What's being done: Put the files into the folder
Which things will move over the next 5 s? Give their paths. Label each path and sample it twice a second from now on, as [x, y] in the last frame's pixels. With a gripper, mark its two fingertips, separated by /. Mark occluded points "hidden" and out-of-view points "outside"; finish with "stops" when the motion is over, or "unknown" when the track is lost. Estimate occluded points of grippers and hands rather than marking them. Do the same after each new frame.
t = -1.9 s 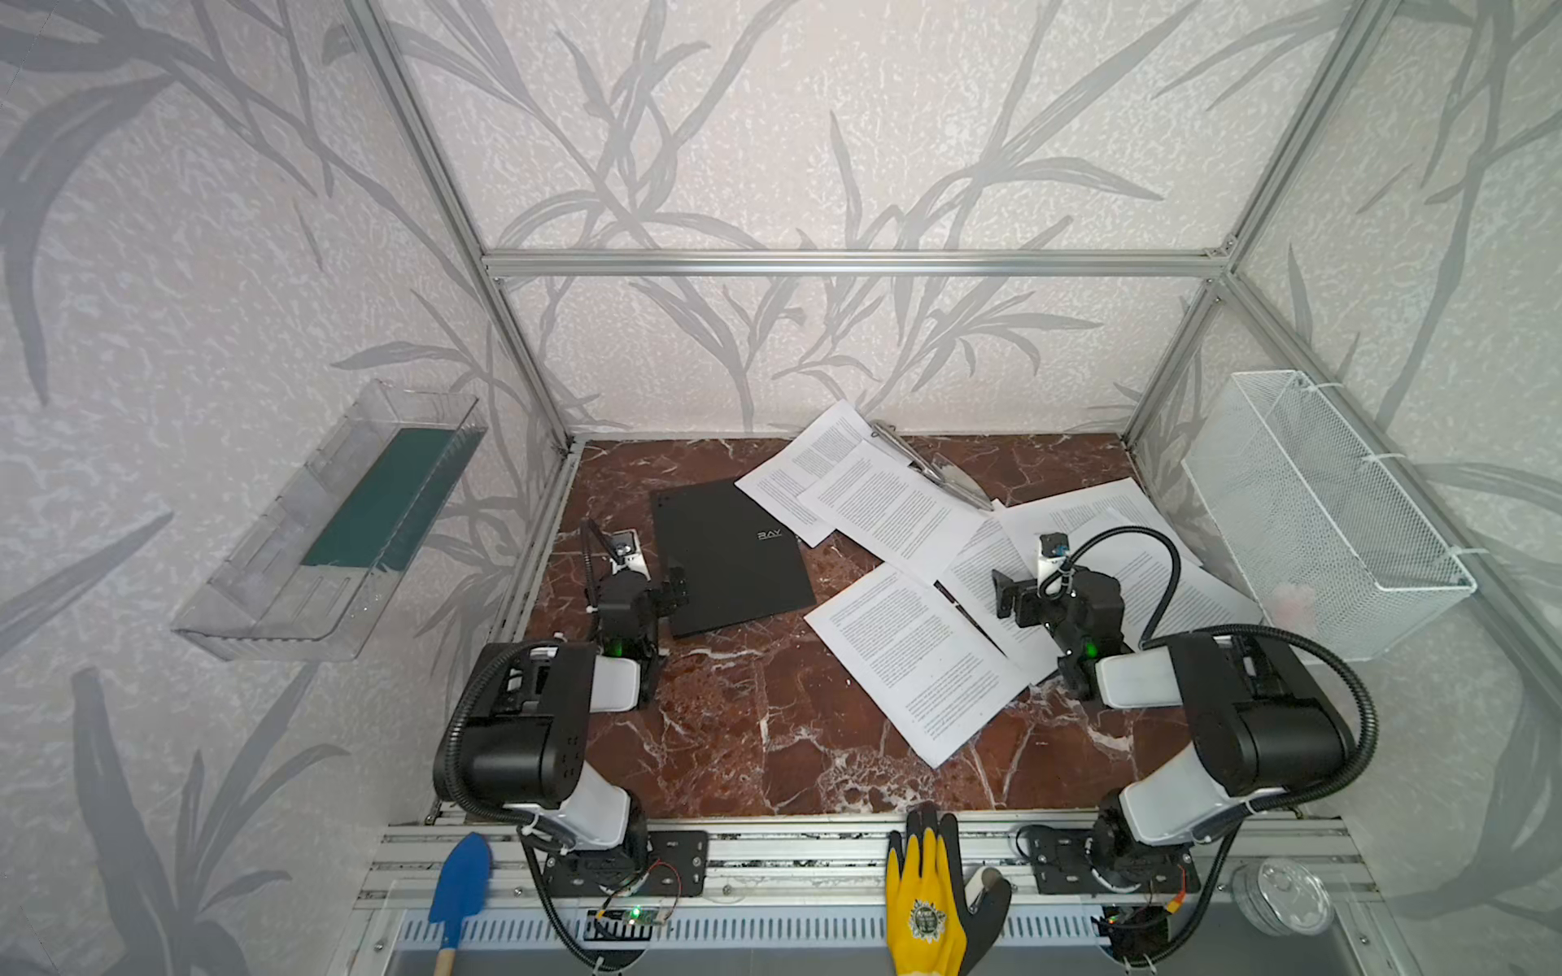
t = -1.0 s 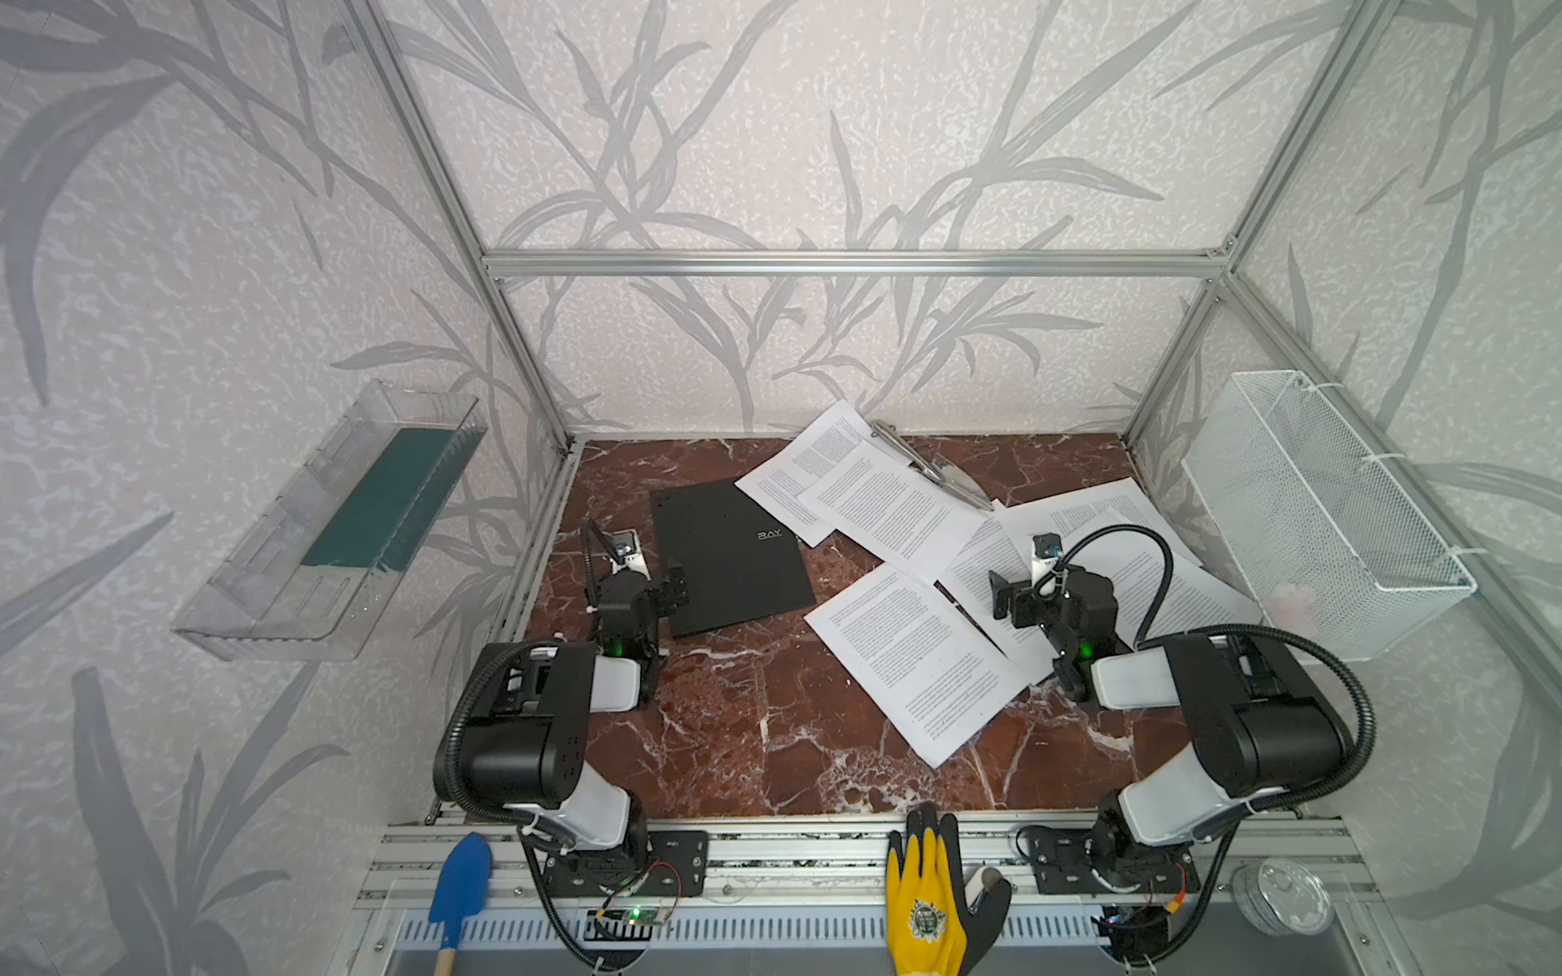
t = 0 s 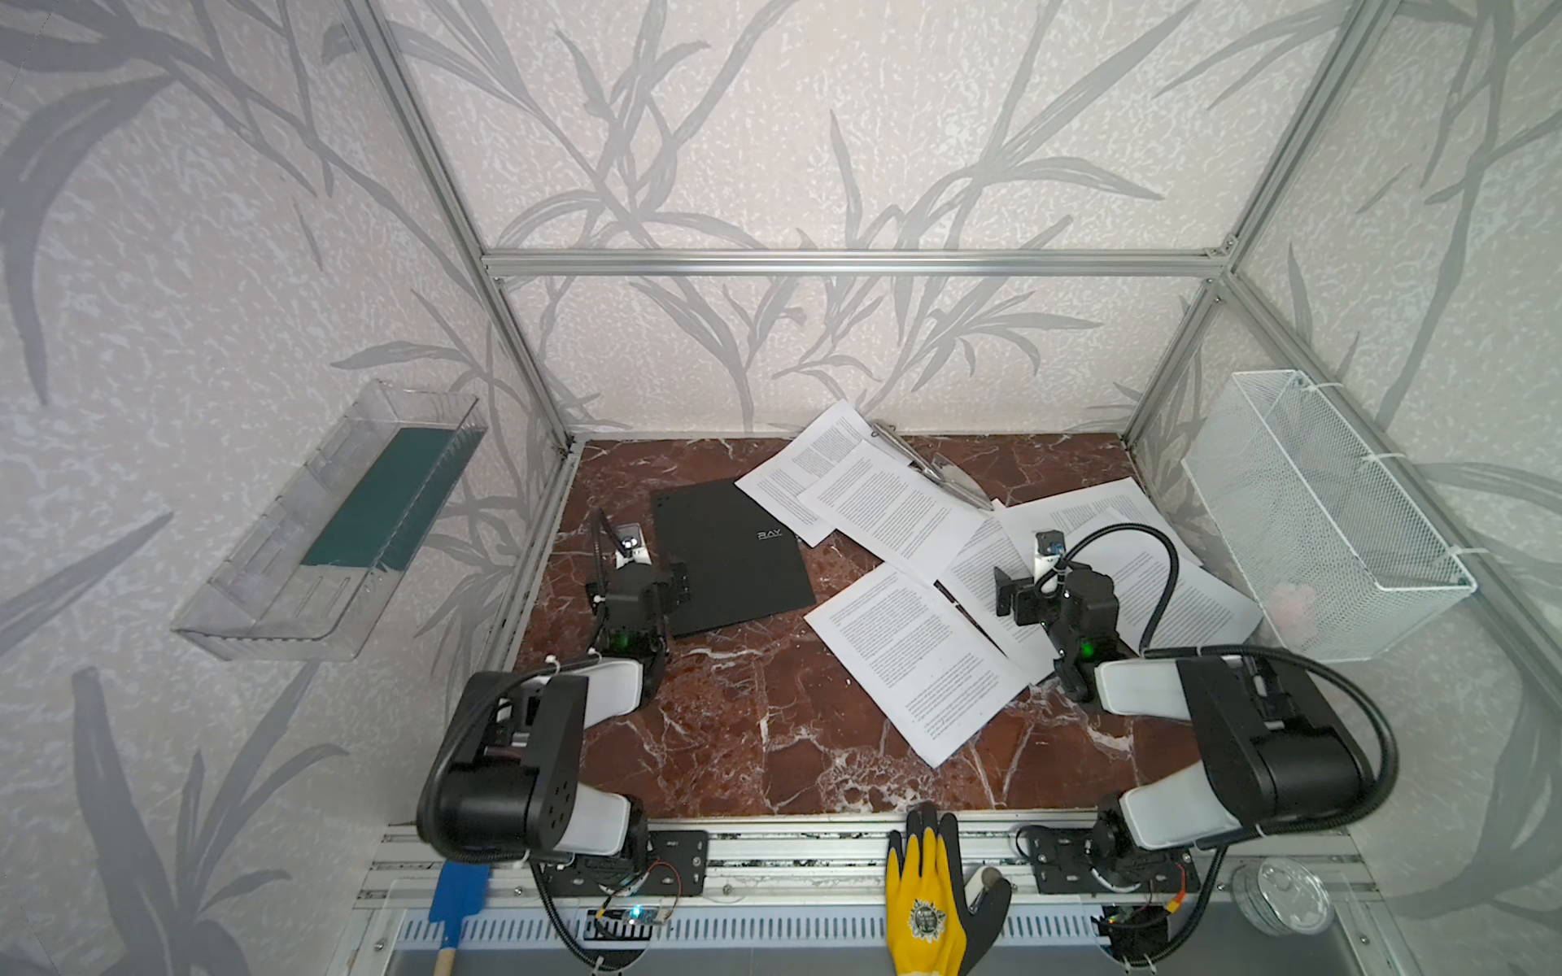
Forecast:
robot's left gripper: [607, 567]/[668, 557] [674, 599]/[717, 562] [704, 637]/[727, 592] [719, 618]/[732, 580] [722, 600]/[728, 571] [709, 579]/[710, 569] [698, 600]/[698, 599] [701, 600]/[701, 599] [690, 620]/[691, 619] stops
robot's right gripper: [995, 570]/[1053, 560] [1026, 519]/[1079, 540] [929, 559]/[977, 567] [907, 578]/[952, 582] [904, 585]/[947, 588] [899, 590]/[942, 594] [867, 591]/[913, 587] [809, 596]/[854, 592] [781, 598]/[824, 600] [766, 589]/[805, 599] [765, 588]/[805, 598]

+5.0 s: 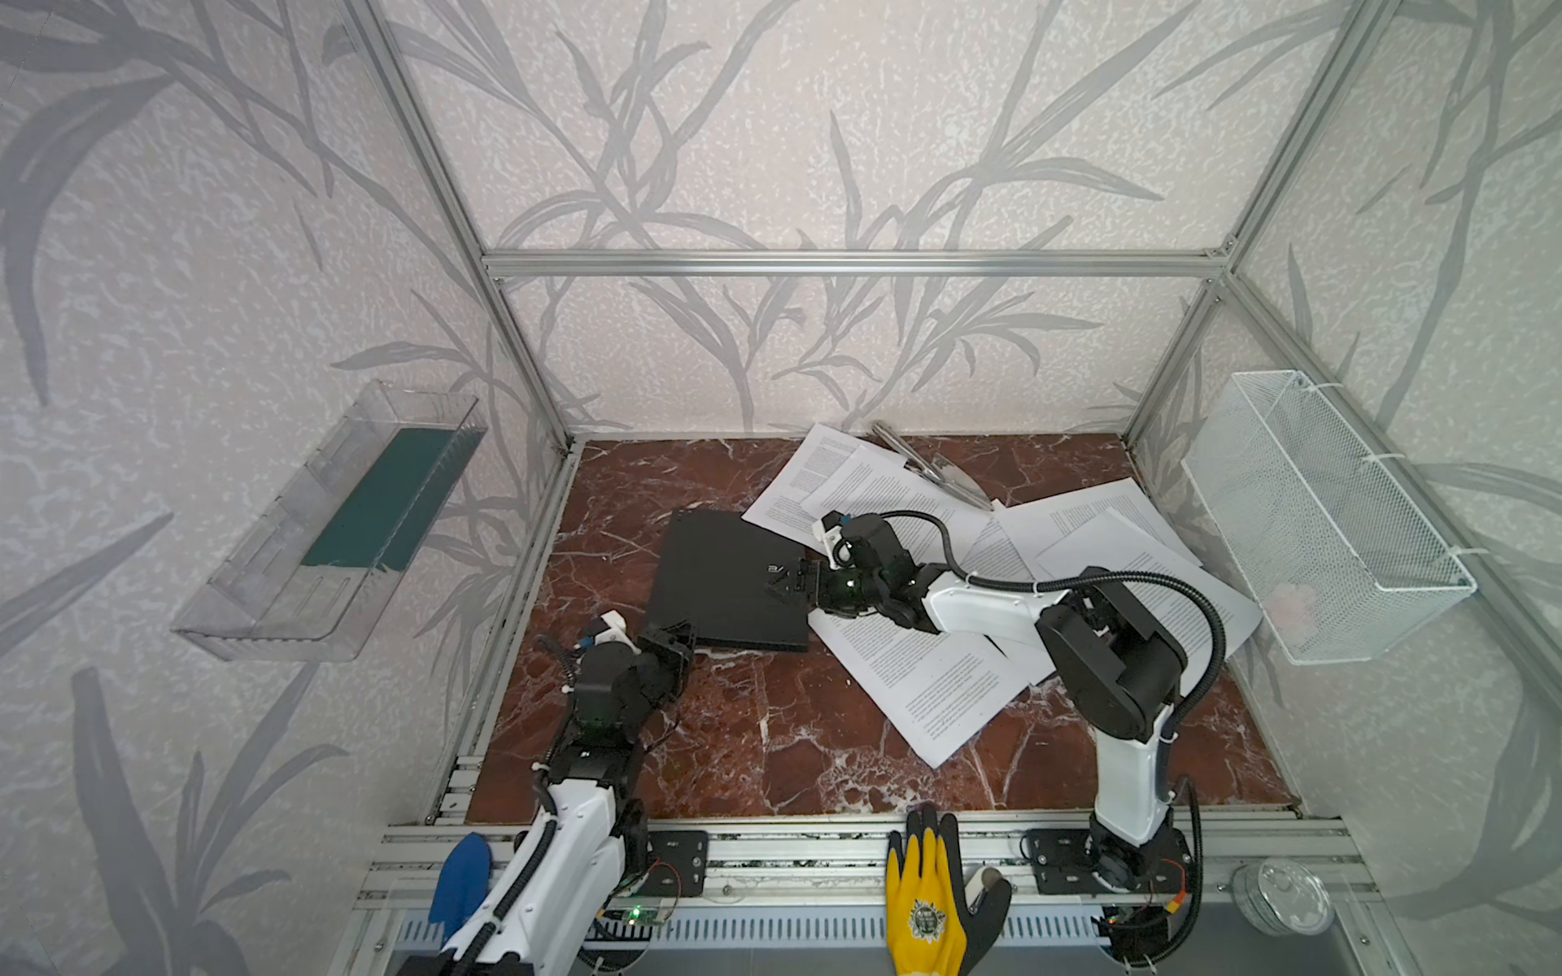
black folder: [732, 578] [732, 578] [735, 578] [739, 581] [764, 586] [791, 588] [803, 590] [798, 591] [760, 606] [733, 624] [727, 627]
printed paper sheet: [823, 490] [823, 490] [825, 490] [827, 486] [844, 495] [852, 495] [854, 498] [854, 498] [846, 498] stops
robot's left gripper: [696, 622]/[696, 621] [696, 620]/[696, 619] [700, 615]/[701, 614] [693, 651]/[702, 623] [656, 642]/[689, 609] [658, 634]/[700, 605] [667, 623]/[712, 598] [659, 604]/[710, 578] [589, 544]/[651, 520] [607, 560]/[667, 536] [686, 637]/[727, 601]
robot's right gripper: [765, 588]/[805, 597] [763, 579]/[799, 593] [767, 576]/[792, 592] [779, 571]/[781, 573] [788, 570]/[790, 570] [806, 567]/[809, 567] [807, 567]/[818, 567] [764, 569]/[794, 567] [615, 602]/[659, 582] [615, 682]/[661, 652] [745, 626]/[775, 615]

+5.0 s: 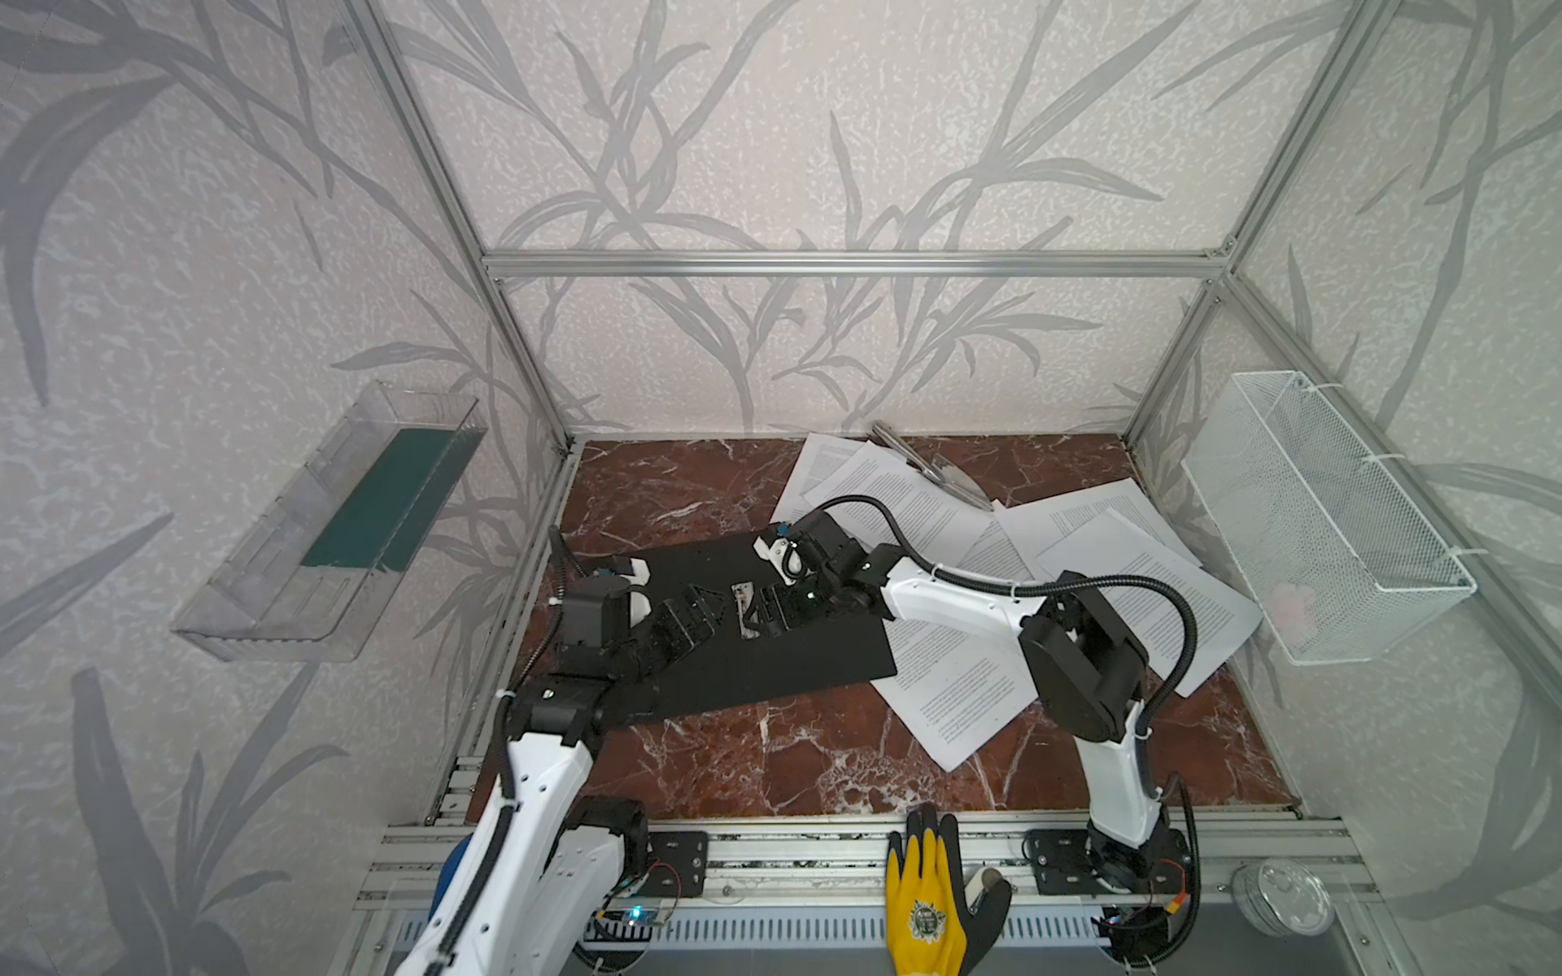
robot's left gripper: [683, 632]/[725, 598] [686, 650]/[719, 609] [682, 671]/[716, 628] [668, 679]/[706, 637] [666, 679]/[705, 637] [658, 678]/[698, 635] stops
robot's right gripper: [741, 623]/[773, 611] [736, 629]/[752, 624] [734, 628]/[746, 625] [736, 632]/[746, 630] [740, 631]/[743, 631] [747, 631]/[749, 631] [750, 631]/[752, 631] [734, 607]/[755, 602] [747, 617]/[751, 616] [734, 586]/[736, 585] [723, 578]/[727, 578]

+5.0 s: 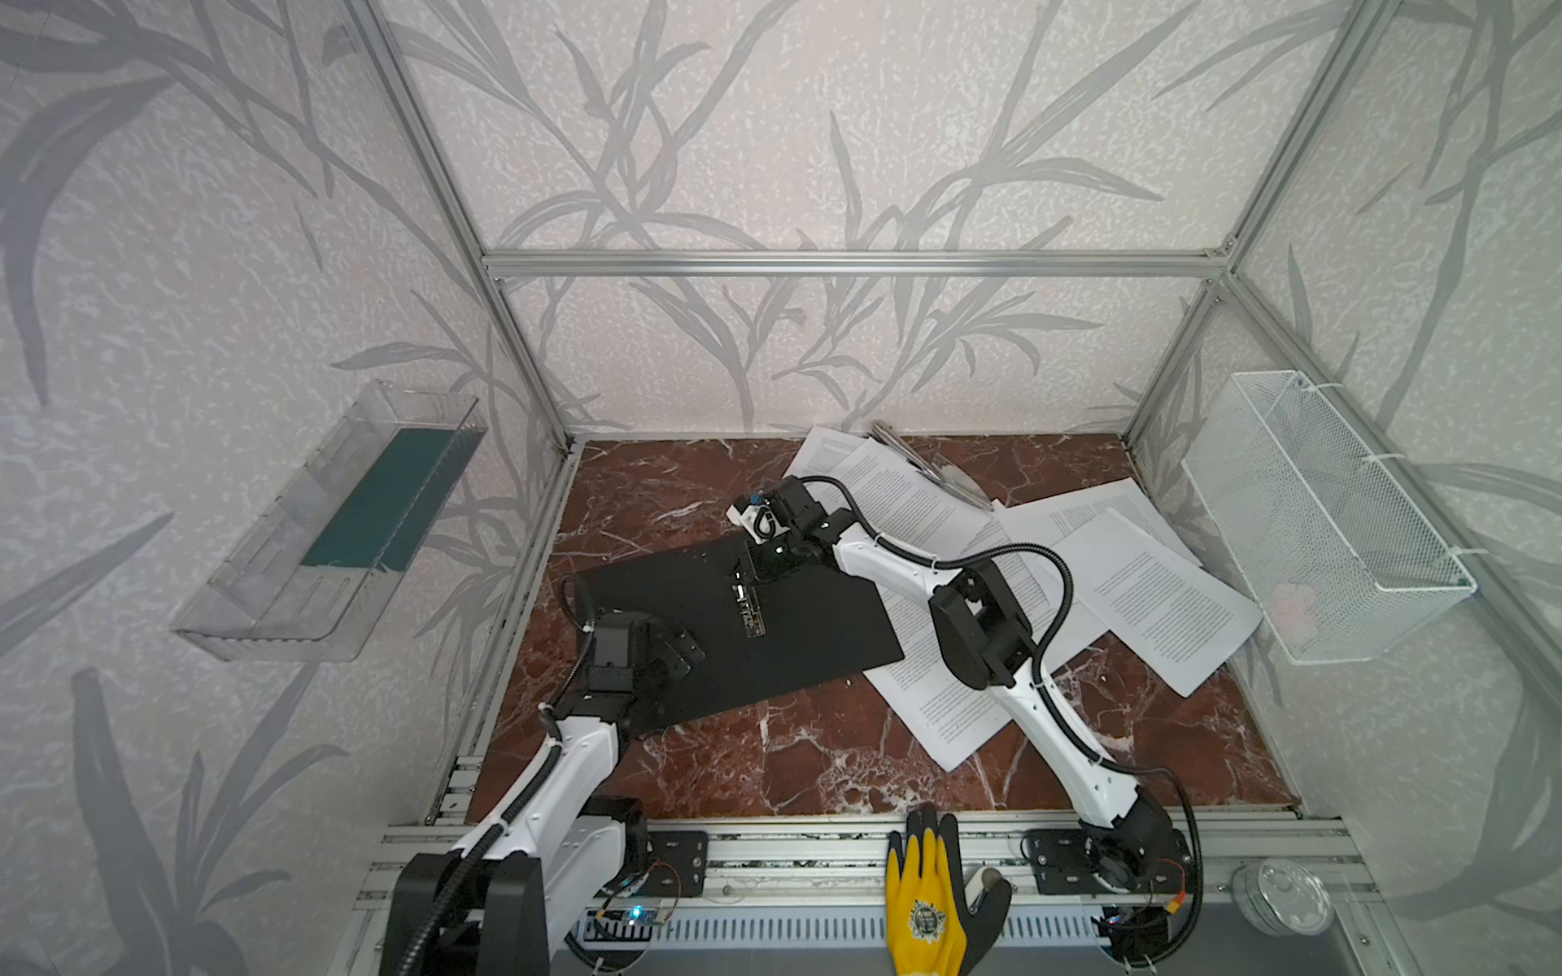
black folder: [732, 627] [732, 627] [732, 627] [699, 623] [686, 622] stops
printed paper sheet: [942, 664] [942, 664] [942, 664] [907, 695] [912, 681] [930, 653] [937, 642] [937, 642] [986, 659] stops
robot's left gripper: [652, 679]/[694, 637] [665, 673]/[704, 631] [690, 674]/[730, 636] [669, 672]/[712, 632] [668, 660]/[711, 622] [707, 644]/[753, 615] [762, 585]/[802, 555] [783, 525]/[823, 500] [763, 504]/[805, 490] stops
robot's right gripper: [723, 578]/[727, 578] [777, 544]/[816, 539] [849, 599]/[896, 595] [812, 627]/[857, 614] [807, 628]/[850, 617] [844, 585]/[886, 583] [855, 551]/[898, 553] [869, 534]/[912, 540] [908, 554]/[952, 568] stops

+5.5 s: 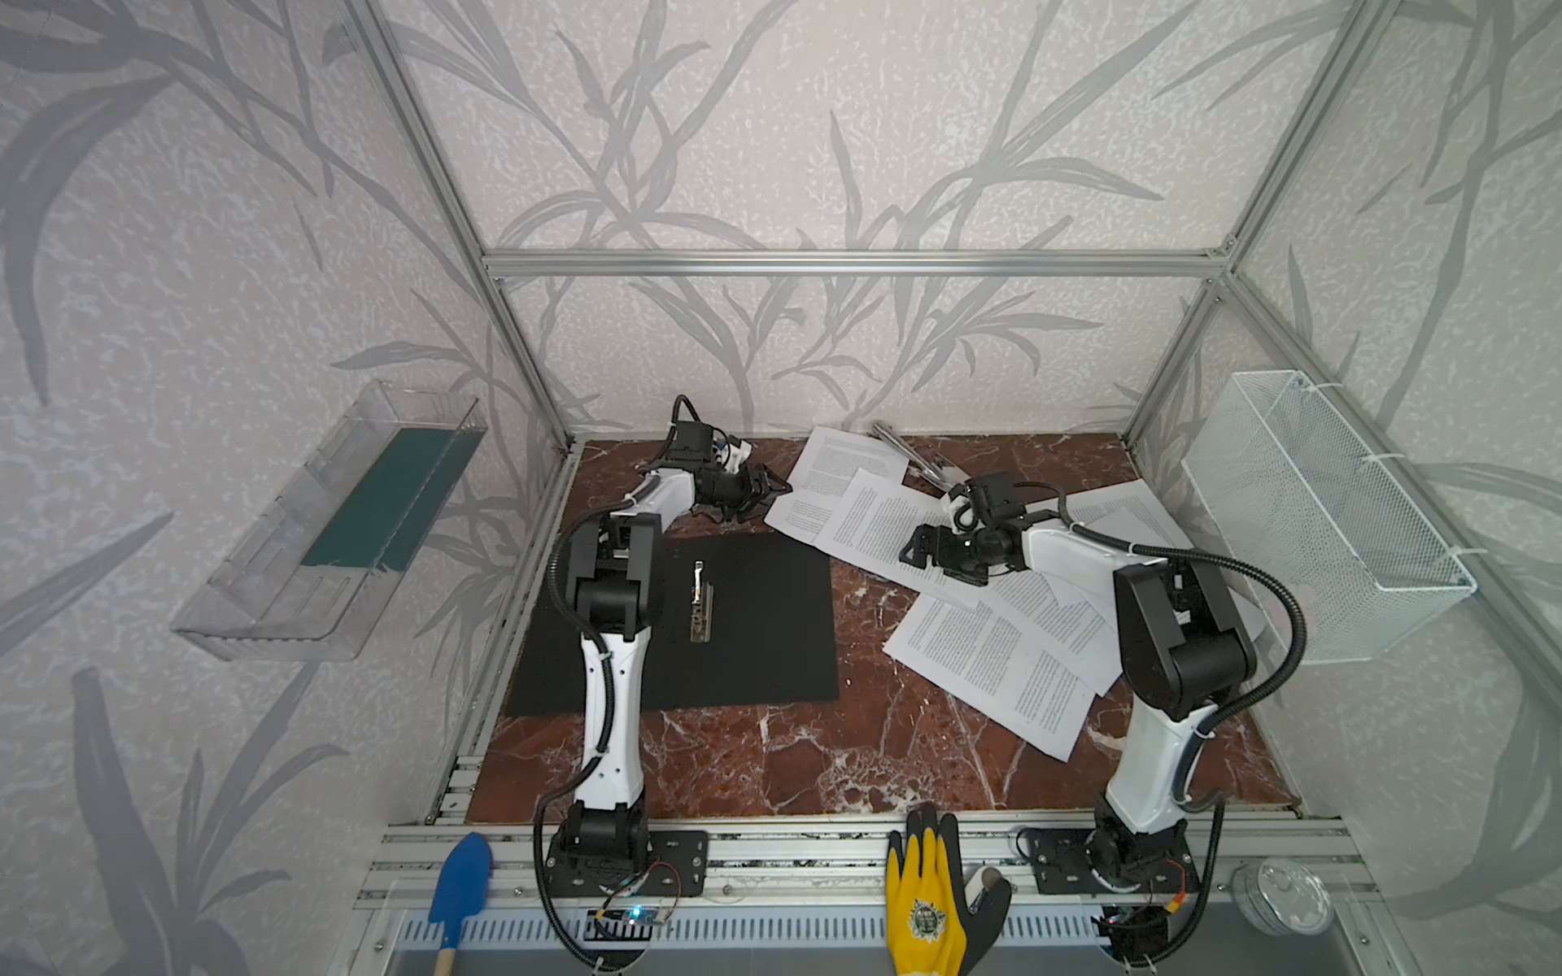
printed paper sheet: [837, 490] [839, 490] [822, 472] [810, 476] [885, 523] [869, 570] [823, 617] [823, 615] [823, 610] stops
robot's left gripper: [776, 503]/[793, 486] [783, 504]/[791, 494] [796, 486]/[797, 485] [797, 464]/[798, 463] [908, 494]/[909, 494] [830, 578]/[831, 578] [761, 654]/[762, 654] [757, 655]/[758, 655] [758, 653]/[759, 652] stops
robot's right gripper: [900, 557]/[942, 570] [899, 558]/[941, 573] [910, 557]/[954, 573] [928, 570]/[973, 581] [950, 578]/[999, 592] [953, 577]/[1001, 591] [878, 613]/[927, 611] [843, 605]/[891, 602] [839, 584]/[882, 588] [840, 603]/[875, 614] [844, 621]/[876, 637]

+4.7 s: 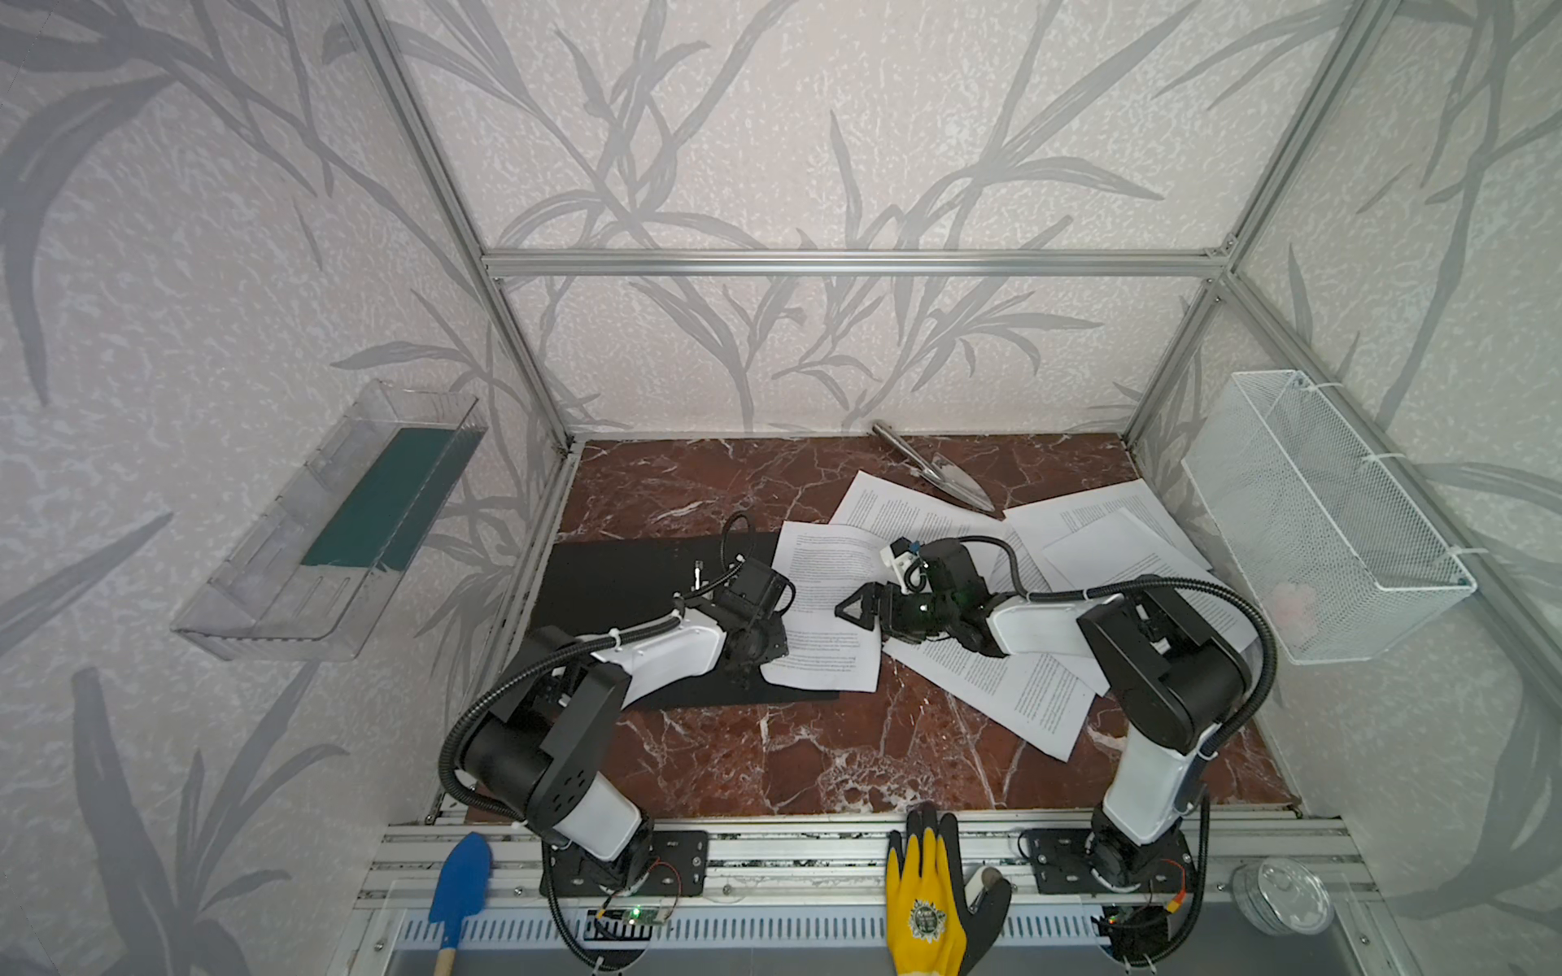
printed paper sheet: [825, 605] [830, 602] [830, 593] [832, 595] [828, 601] [786, 604] [765, 604] stops
robot's left gripper: [762, 646]/[763, 645] [769, 641]/[770, 640] [773, 638]/[775, 638] [780, 646]/[781, 646] [732, 620]/[788, 604] [677, 621]/[744, 625] [666, 630]/[736, 638] stops
robot's right gripper: [836, 612]/[869, 624] [842, 612]/[873, 628] [845, 576]/[869, 589] [862, 596]/[864, 597] [859, 602]/[861, 602] [799, 587]/[801, 588] [783, 596]/[784, 597] [771, 599]/[772, 600] [748, 593]/[749, 593] [751, 599]/[752, 600] [775, 587]/[777, 588]

